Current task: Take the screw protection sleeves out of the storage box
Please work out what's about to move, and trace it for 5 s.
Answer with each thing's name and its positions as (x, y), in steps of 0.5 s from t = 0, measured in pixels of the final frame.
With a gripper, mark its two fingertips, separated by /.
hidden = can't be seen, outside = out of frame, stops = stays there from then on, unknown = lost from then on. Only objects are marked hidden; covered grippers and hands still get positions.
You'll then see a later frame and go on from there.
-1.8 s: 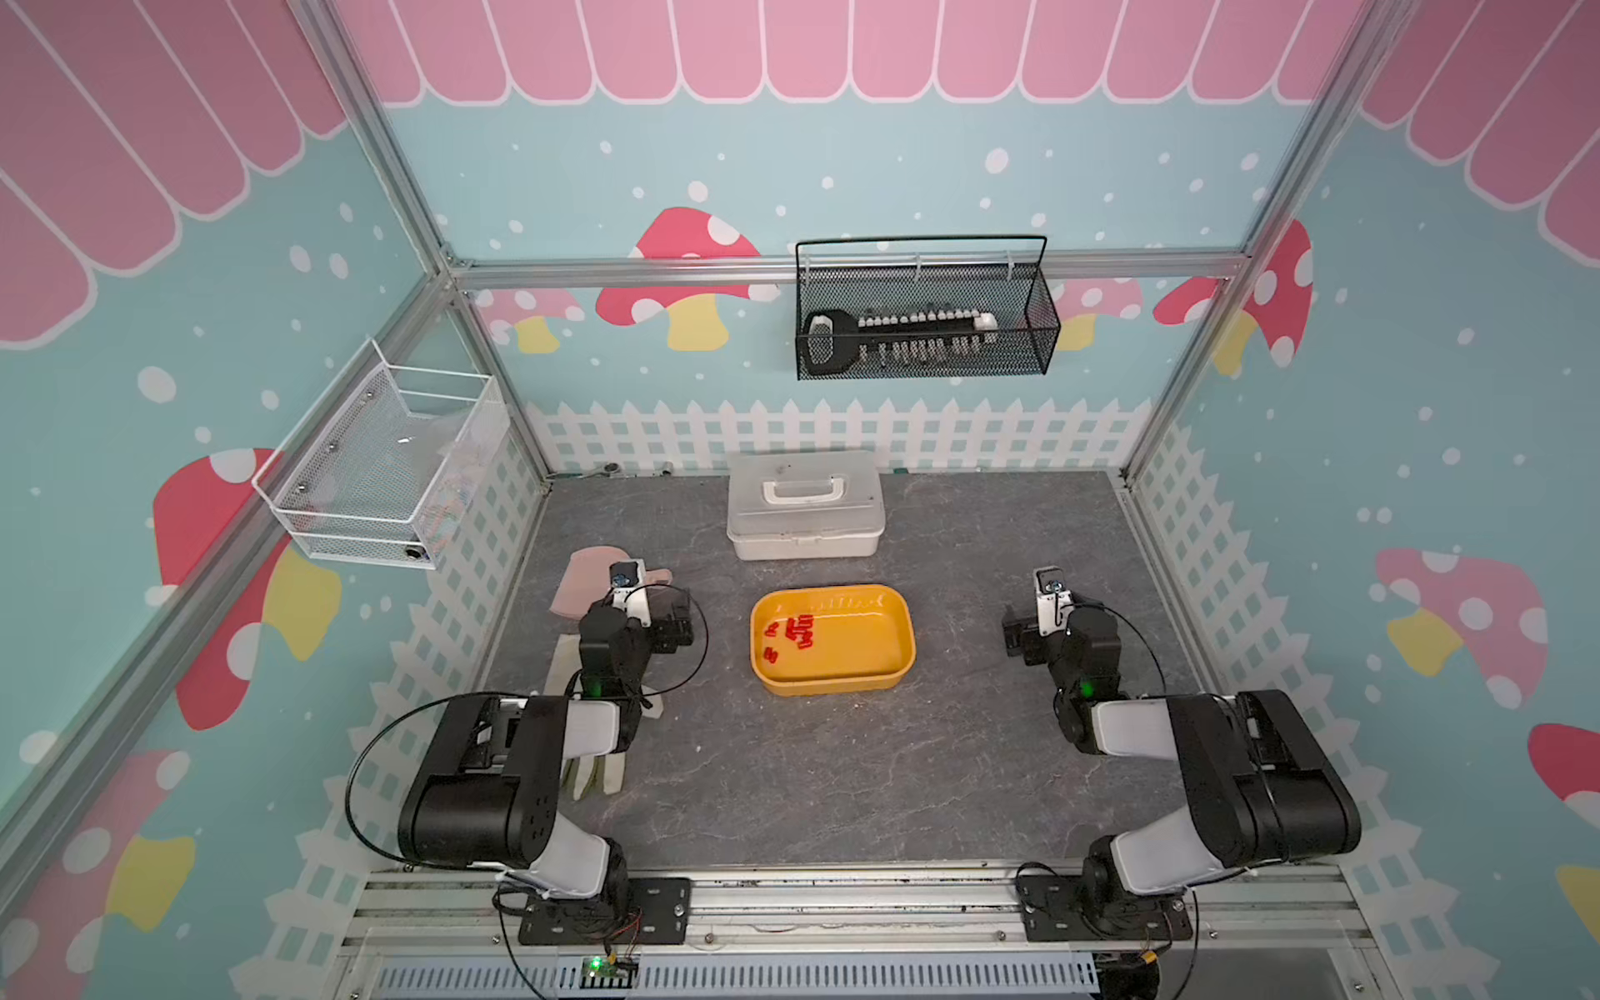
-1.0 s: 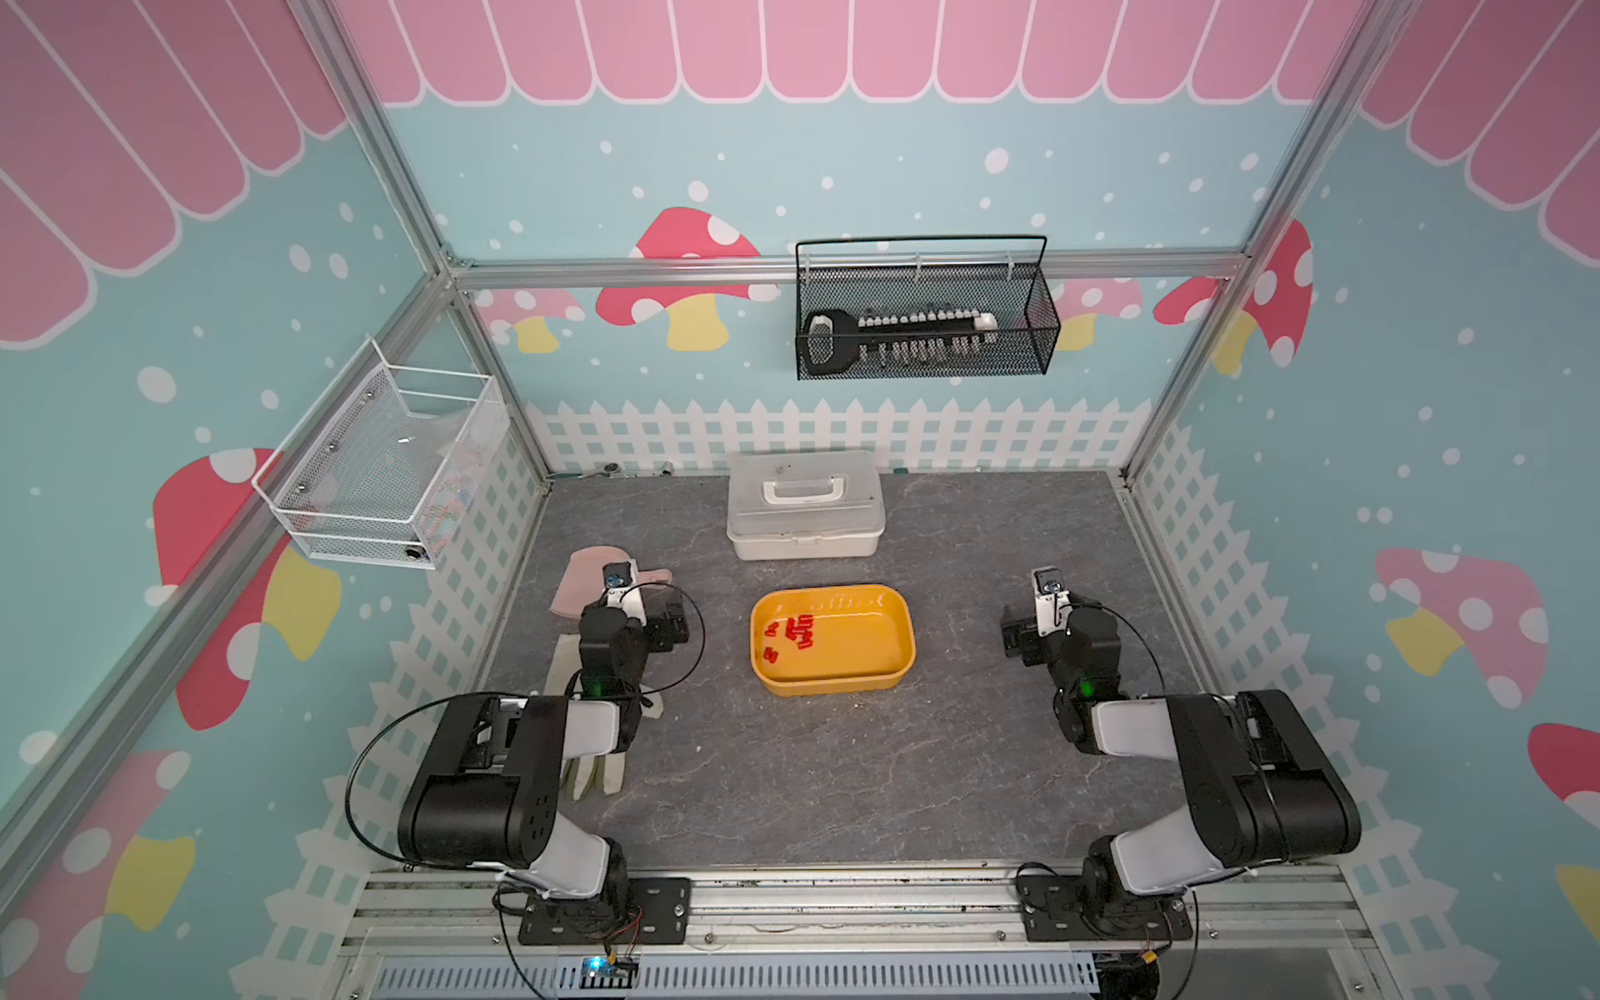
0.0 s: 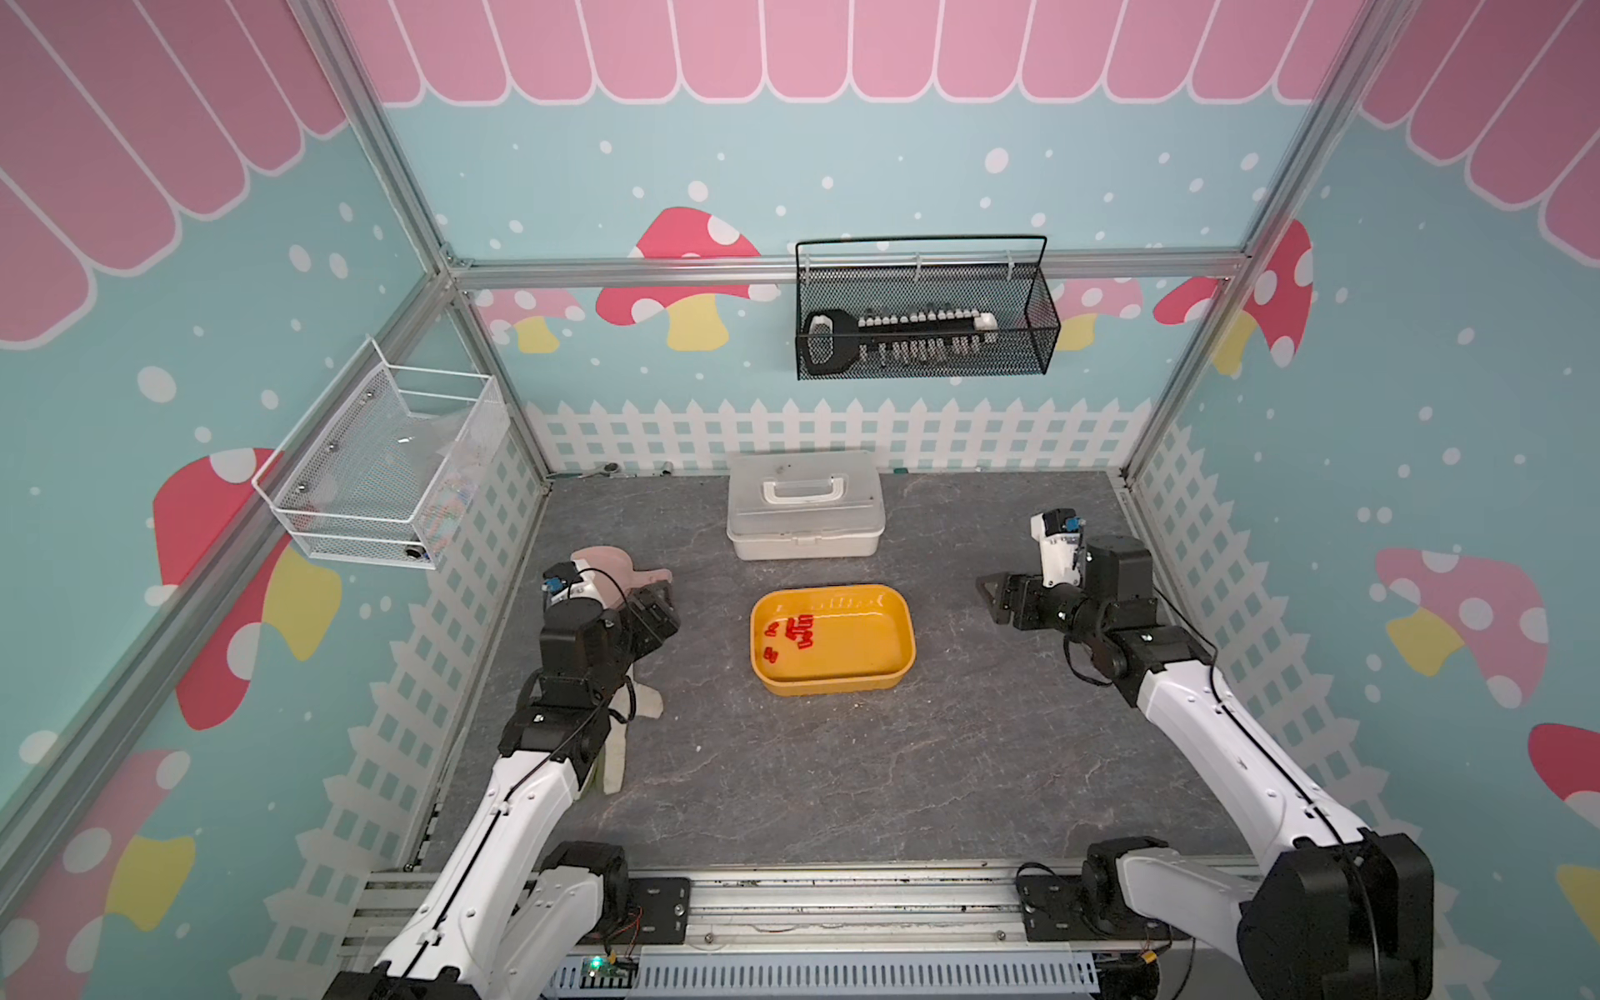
robot's left gripper: (620, 615)/(667, 586) (674, 658)/(707, 633) (698, 671)/(727, 655) (718, 674)/(750, 661) stops
robot's right gripper: (978, 581)/(1023, 579) (866, 601)/(891, 592) (834, 616)/(856, 607) (814, 635)/(833, 626) (800, 633)/(818, 625) (796, 649)/(816, 638) (797, 652)/(817, 639) (797, 646)/(810, 638) (802, 644)/(813, 637) (808, 629)/(818, 623) (821, 630)/(835, 621)

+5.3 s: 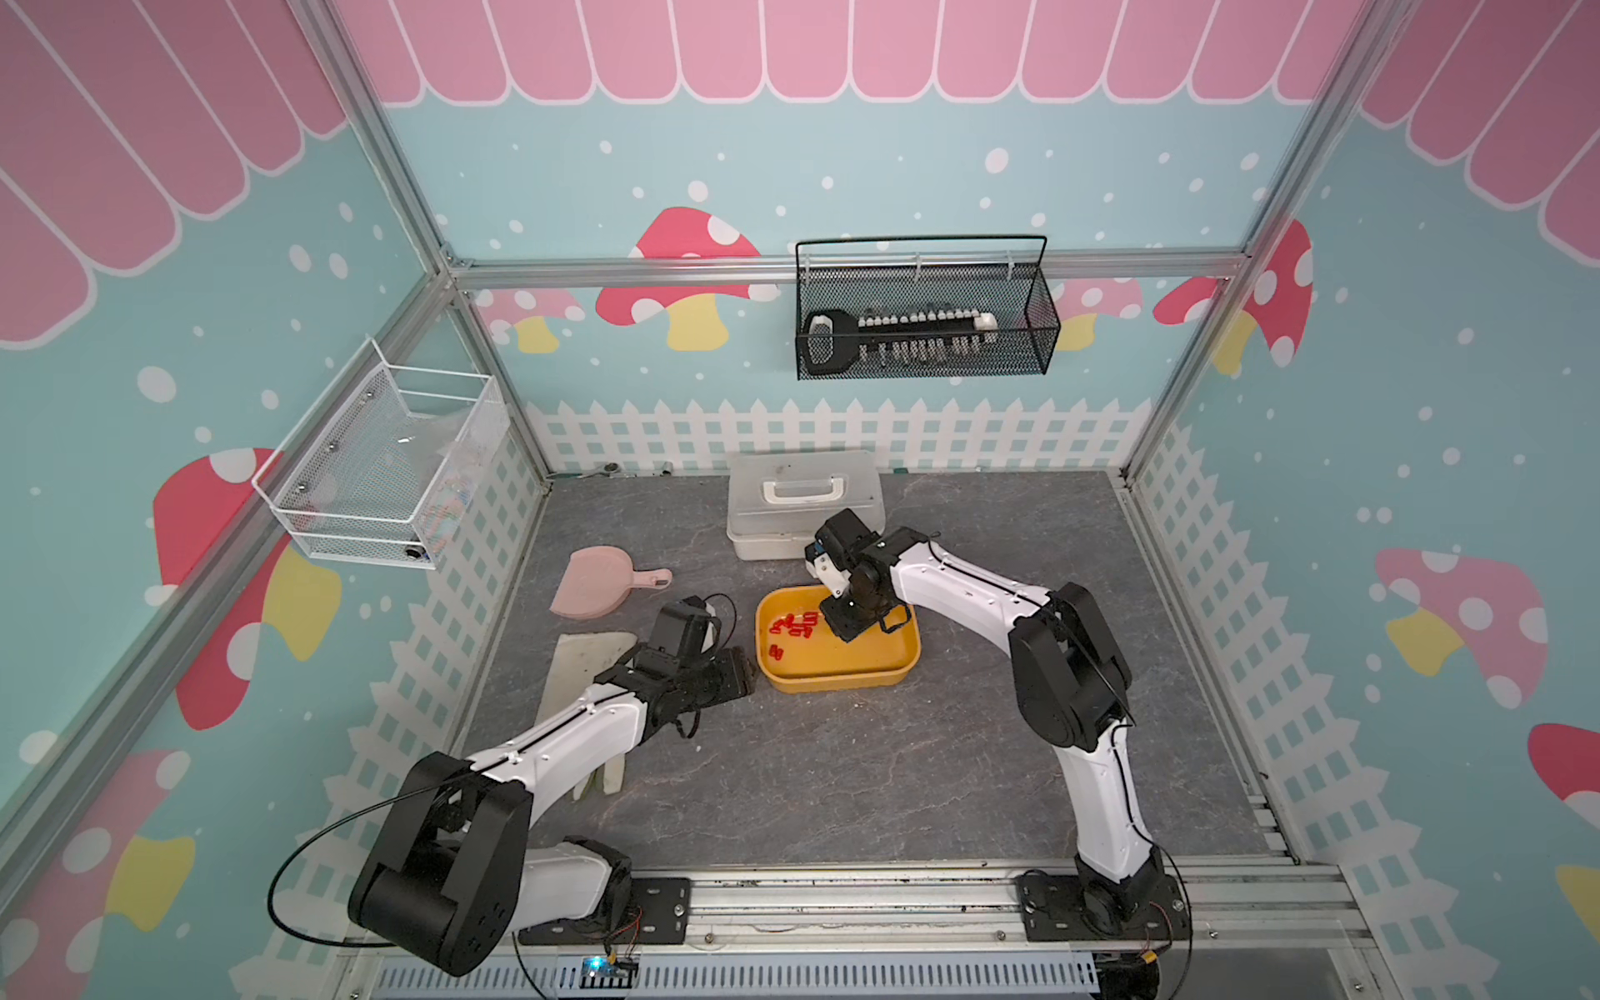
robot's right gripper: (835, 631)/(853, 619) (854, 631)/(870, 619) (848, 622)/(865, 610) (848, 619)/(866, 609) (843, 612)/(863, 602) (841, 602)/(854, 596) (848, 600)/(860, 595) (879, 575)/(892, 570) (940, 594)/(954, 591) (946, 615)/(960, 612) (940, 625)/(955, 622)

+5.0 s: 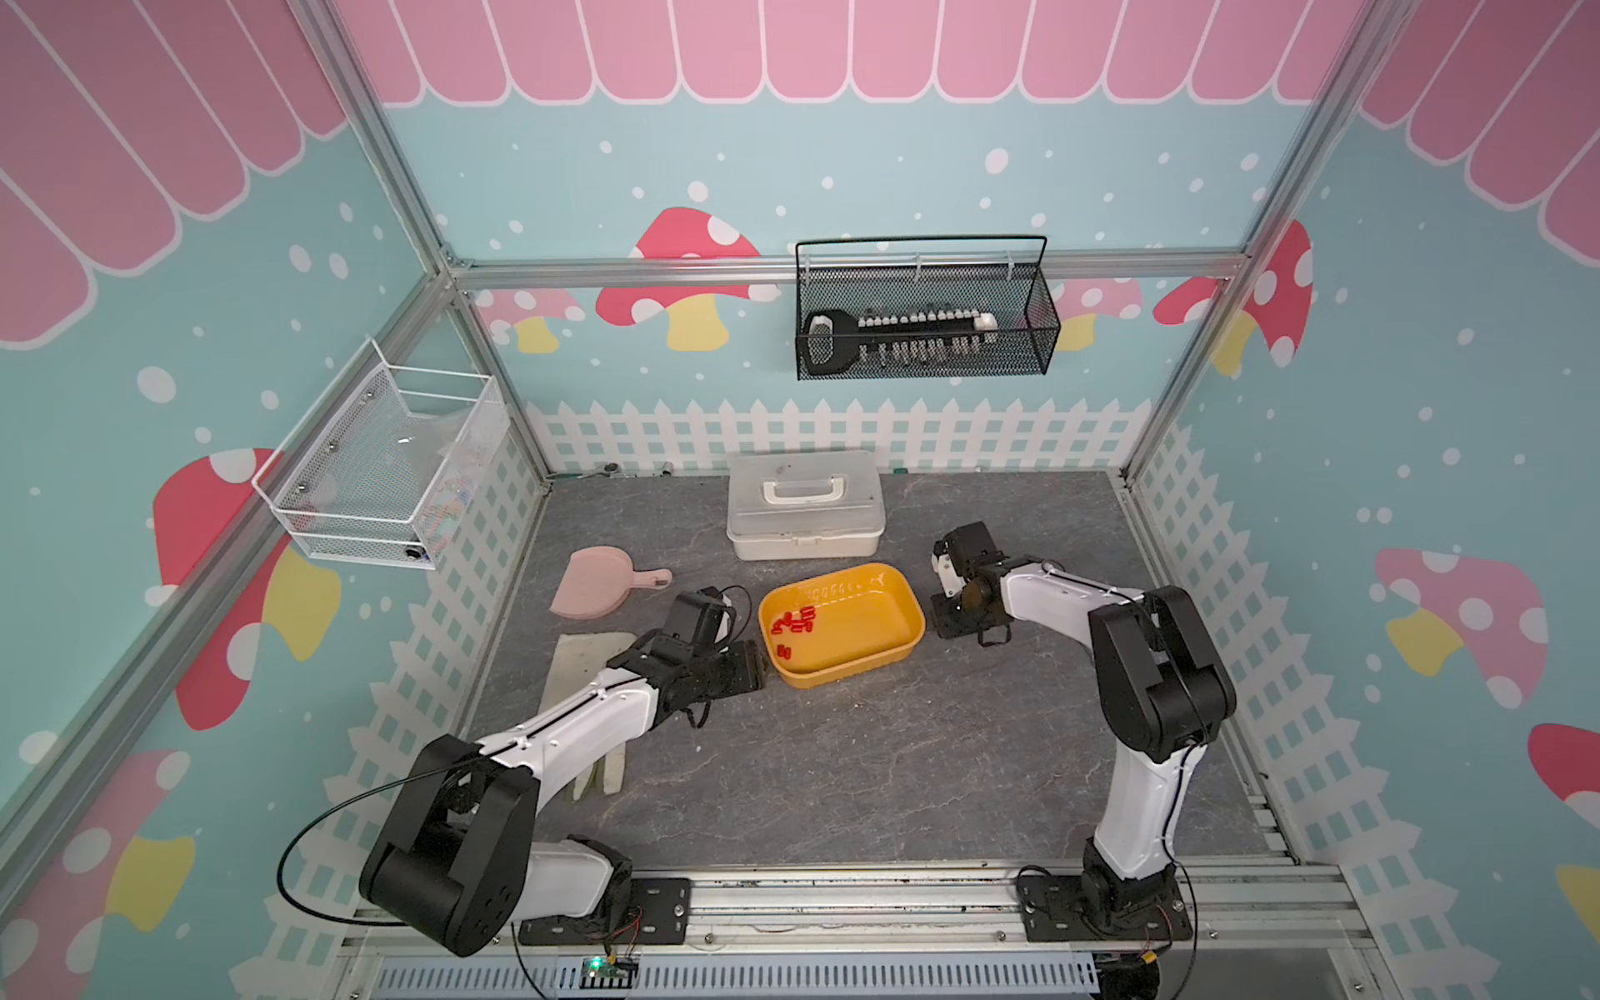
robot's left gripper: (735, 673)/(770, 665) (735, 661)/(770, 654) (730, 650)/(766, 643) (733, 631)/(768, 624) (727, 618)/(762, 610) (712, 618)/(747, 609) (710, 619)/(736, 612) (724, 609)/(751, 604) (693, 639)/(718, 630) stops
robot's right gripper: (940, 625)/(955, 622) (941, 619)/(963, 615) (929, 581)/(967, 573) (903, 599)/(941, 592) (895, 620)/(923, 617) (868, 652)/(896, 645) (892, 620)/(923, 608) (867, 598)/(894, 585) (814, 622)/(838, 610) (784, 622)/(804, 611) (780, 632)/(796, 624)

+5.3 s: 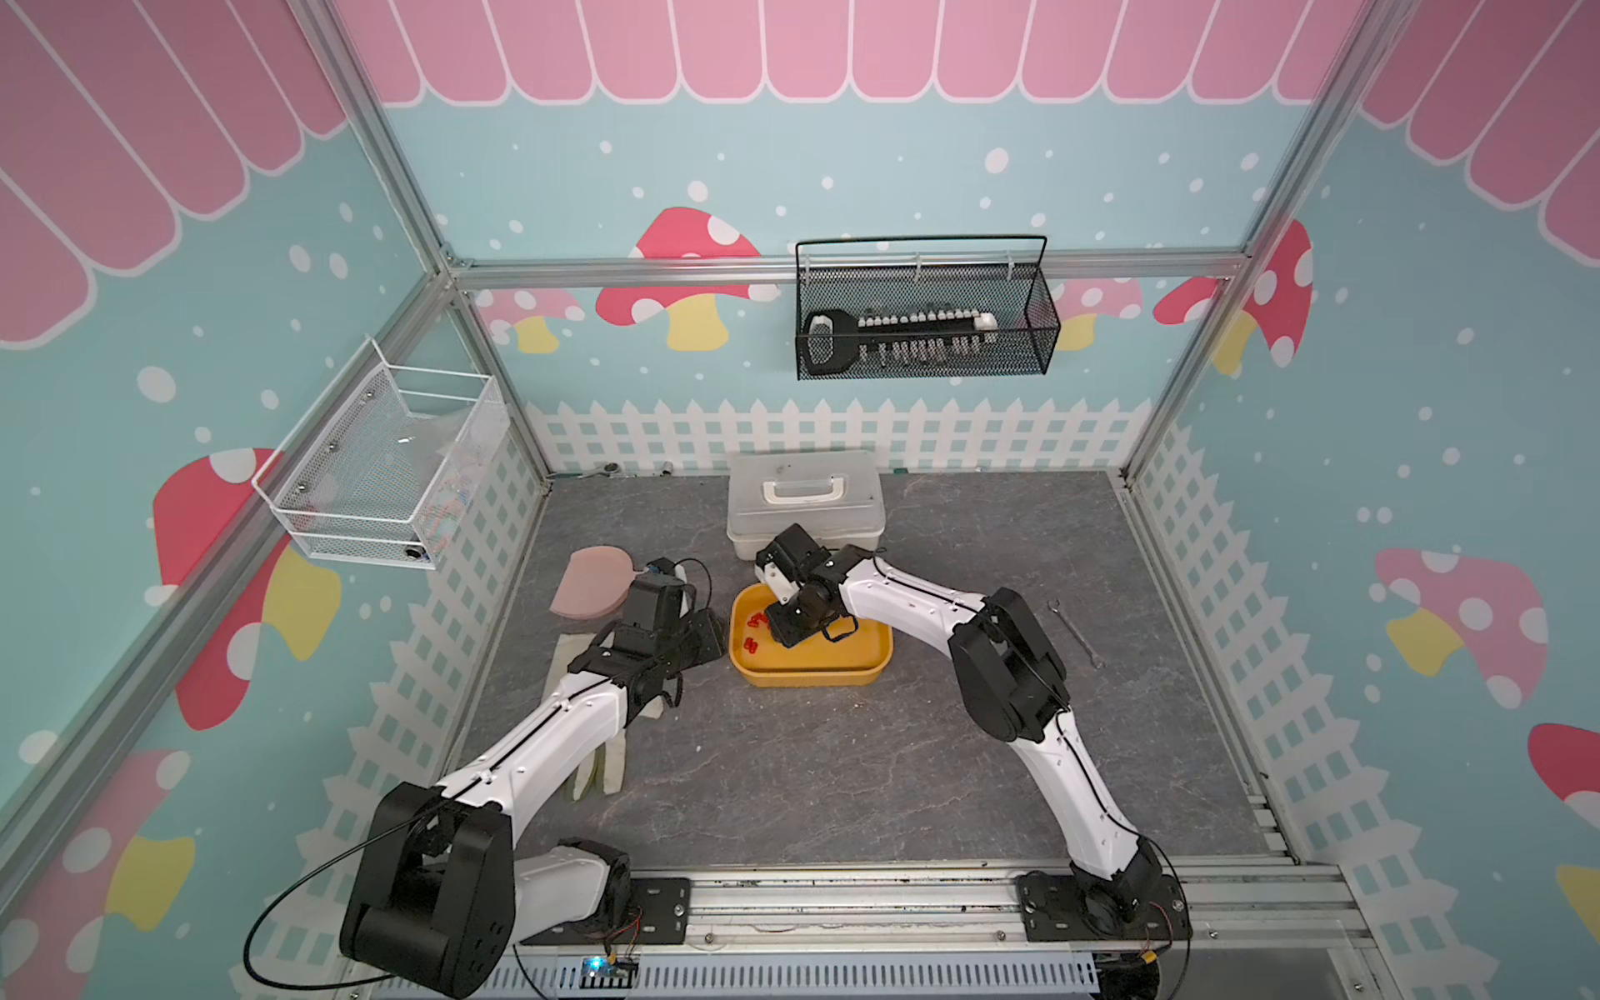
robot's right gripper: (775, 636)/(791, 627) (773, 631)/(788, 624) (780, 629)/(787, 625) (786, 619)/(789, 617) (797, 602)/(801, 600) (854, 590)/(859, 588) (935, 602)/(942, 601) (956, 622)/(963, 621) (950, 633)/(958, 632) (943, 637)/(956, 634) (946, 626)/(970, 620)

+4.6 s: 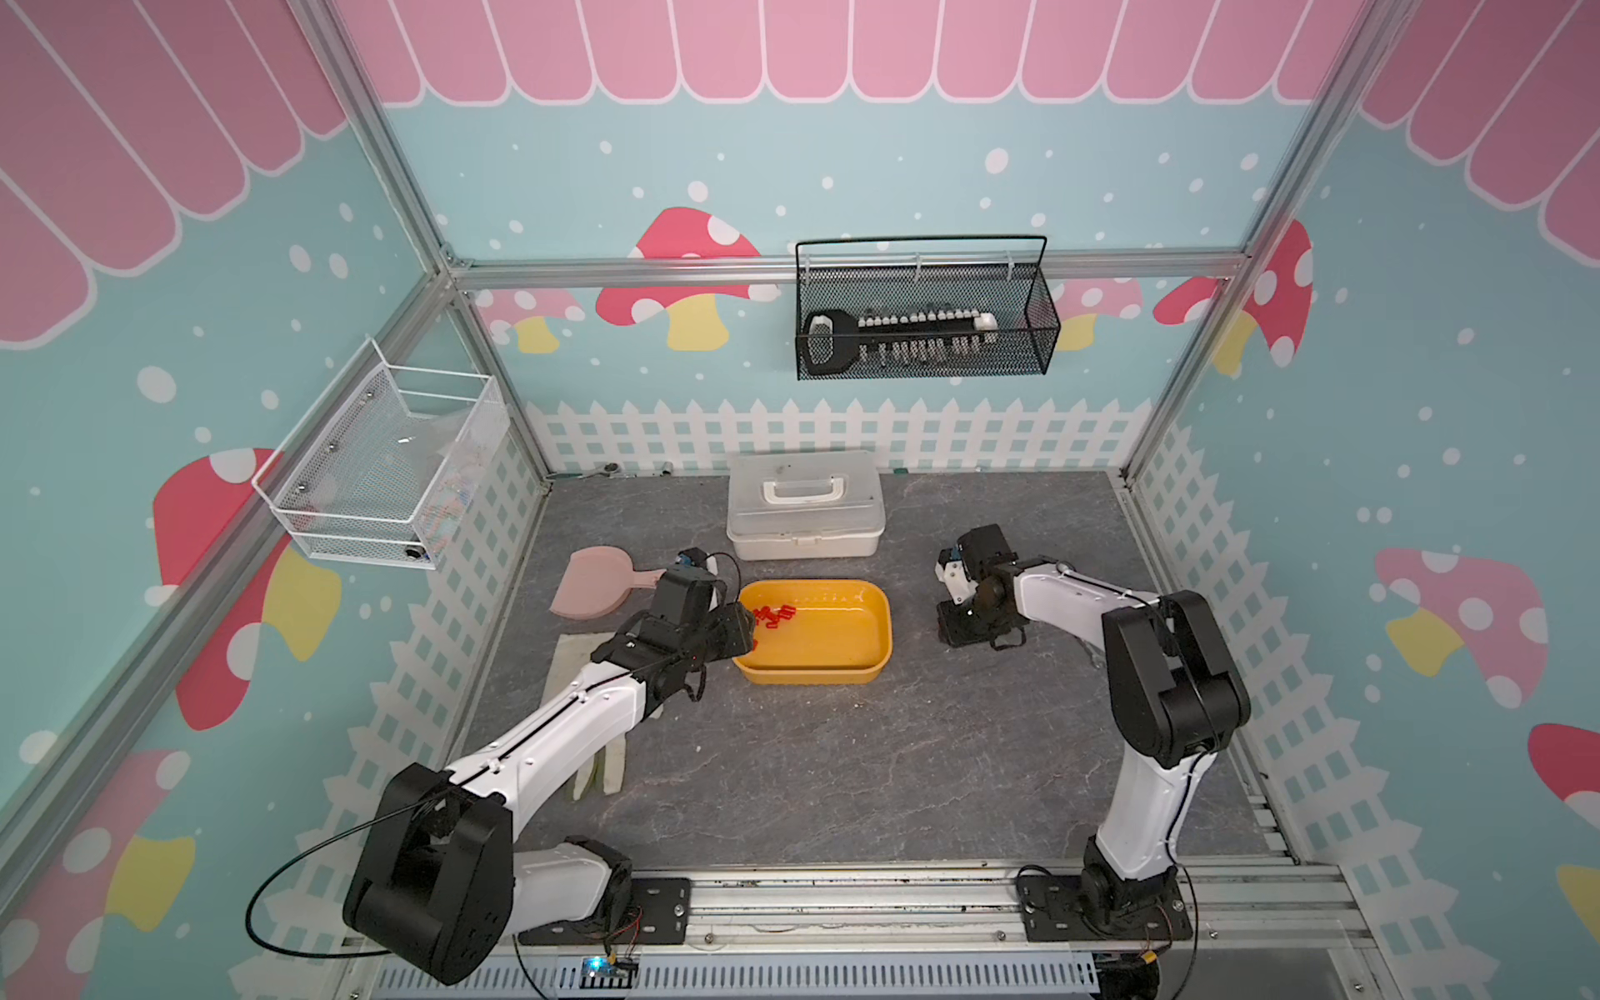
red screw protection sleeve: hidden (950, 607) hidden hidden hidden (952, 650) stops
robot's left gripper: (728, 625)/(754, 619) (729, 625)/(755, 620) (732, 624)/(758, 619) (800, 602)/(826, 601) (890, 637)/(917, 640) (900, 634)/(926, 636) (862, 598)/(890, 599) (724, 605)/(750, 598) (689, 652)/(713, 642) (683, 656)/(707, 646) (682, 667)/(706, 657)
robot's right gripper: (942, 637)/(957, 634) (949, 615)/(974, 609) (953, 609)/(978, 601) (946, 646)/(970, 639) (948, 644)/(971, 640) (961, 642)/(984, 638) (954, 600)/(996, 590) (916, 587)/(953, 577) (814, 609)/(837, 595) (780, 615)/(794, 606) (782, 615)/(793, 606)

